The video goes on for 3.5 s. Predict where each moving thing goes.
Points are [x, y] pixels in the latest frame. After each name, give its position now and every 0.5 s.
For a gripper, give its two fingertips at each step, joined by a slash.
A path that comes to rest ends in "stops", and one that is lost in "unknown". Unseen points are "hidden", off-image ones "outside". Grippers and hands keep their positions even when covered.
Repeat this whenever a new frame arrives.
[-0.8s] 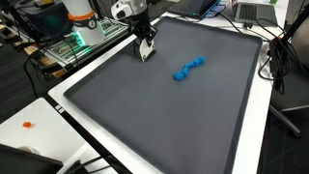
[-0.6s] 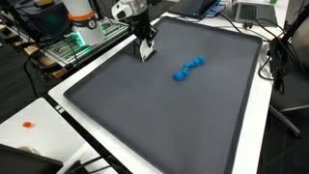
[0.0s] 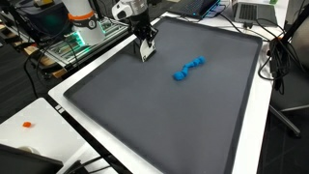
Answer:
gripper: [149, 46]/[150, 46] [147, 46]/[152, 46] [143, 43]/[156, 45] [139, 38]/[156, 39] [137, 25]/[158, 24] [152, 5]/outside [170, 2]/outside [178, 5]/outside

